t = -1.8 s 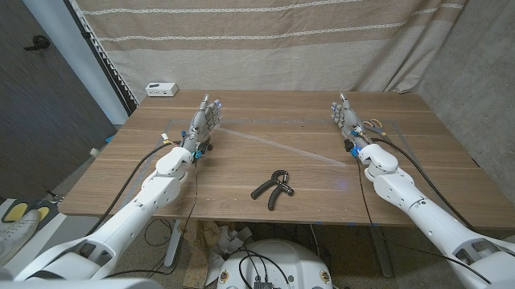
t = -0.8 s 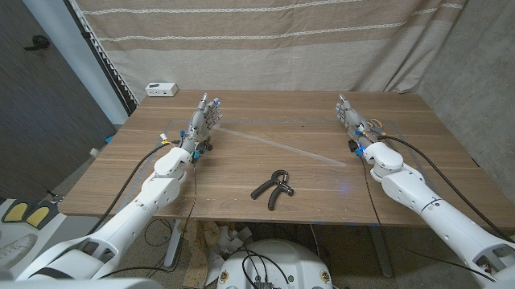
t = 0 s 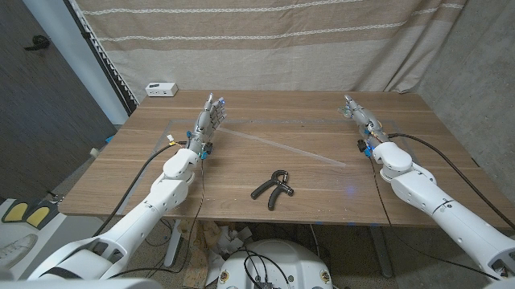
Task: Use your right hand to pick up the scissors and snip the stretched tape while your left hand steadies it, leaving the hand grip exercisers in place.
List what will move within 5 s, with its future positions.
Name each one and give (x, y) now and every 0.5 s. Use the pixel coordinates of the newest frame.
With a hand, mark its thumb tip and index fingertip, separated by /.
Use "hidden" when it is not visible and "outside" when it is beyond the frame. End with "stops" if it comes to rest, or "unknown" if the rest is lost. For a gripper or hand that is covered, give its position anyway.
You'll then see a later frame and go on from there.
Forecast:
right robot hand: (345, 96)/(346, 101) (344, 96)/(350, 100) (343, 97)/(352, 99) (342, 98)/(354, 98) (342, 100)/(356, 98) (343, 102)/(360, 99) (346, 104)/(364, 100) (349, 105)/(367, 101) (351, 106)/(370, 102) (354, 107)/(373, 102) (357, 108)/(377, 104)

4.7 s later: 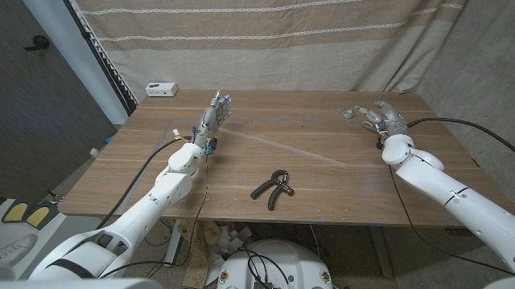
right robot hand: (355, 107)/(375, 103) (359, 109)/(379, 105) (362, 111)/(383, 107) (365, 113)/(386, 108) (367, 115)/(387, 110) (368, 117)/(388, 112) (368, 119)/(390, 114) (369, 119)/(391, 116) (370, 120)/(391, 118) stops

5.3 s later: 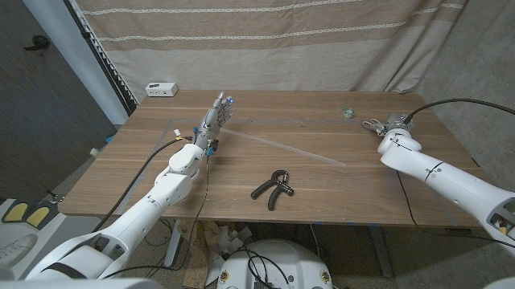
right robot hand: (371, 123)/(391, 121) (373, 126)/(391, 123) (373, 128)/(391, 124) (374, 130)/(390, 126) (374, 132)/(390, 127) (375, 134)/(389, 128) stops

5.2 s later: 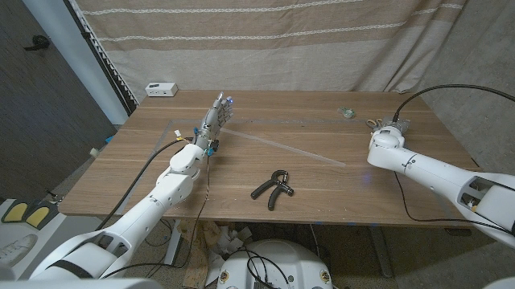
scissors with gray and orange handles: (380, 128) (377, 128) (377, 128) (377, 128) (377, 128) (377, 128) (377, 123) (377, 117) (376, 112) (373, 107) (370, 103)
right robot hand: (379, 134)/(386, 129) (378, 134)/(385, 129) (378, 134)/(385, 129) (378, 134)/(385, 129) (377, 133)/(384, 129) (377, 132)/(384, 128) (376, 127)/(383, 123) (376, 122)/(383, 118) (375, 117)/(382, 113) (373, 113)/(380, 107) (370, 108)/(377, 102)

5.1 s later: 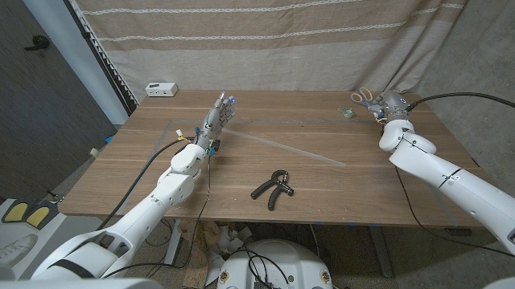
scissors with gray and orange handles: (369, 102) (365, 97) (360, 93) (356, 89) (353, 86) (350, 84) (347, 82) (344, 80) (342, 77) stops
right robot hand: (369, 108)/(377, 101) (365, 104)/(373, 96) (361, 100)/(368, 92) (356, 96)/(363, 88) (353, 94)/(359, 86) (350, 92)/(356, 84) (348, 90)/(354, 82) (345, 89)/(352, 81) (342, 86)/(350, 78) stops

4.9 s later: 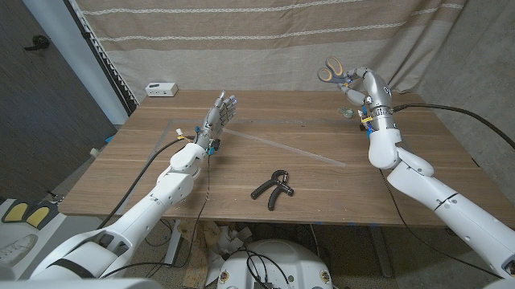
scissors with gray and orange handles: (339, 75) (338, 78) (336, 83) (334, 87) (333, 90) (331, 93) (330, 97) (330, 100) (330, 102) stops
right robot hand: (340, 86)/(347, 78) (339, 87)/(345, 80) (338, 91)/(342, 84) (337, 95)/(340, 87) (335, 98)/(338, 89) (335, 100)/(335, 92) (334, 103)/(332, 95) (335, 106)/(331, 99) (335, 108)/(330, 101) stops

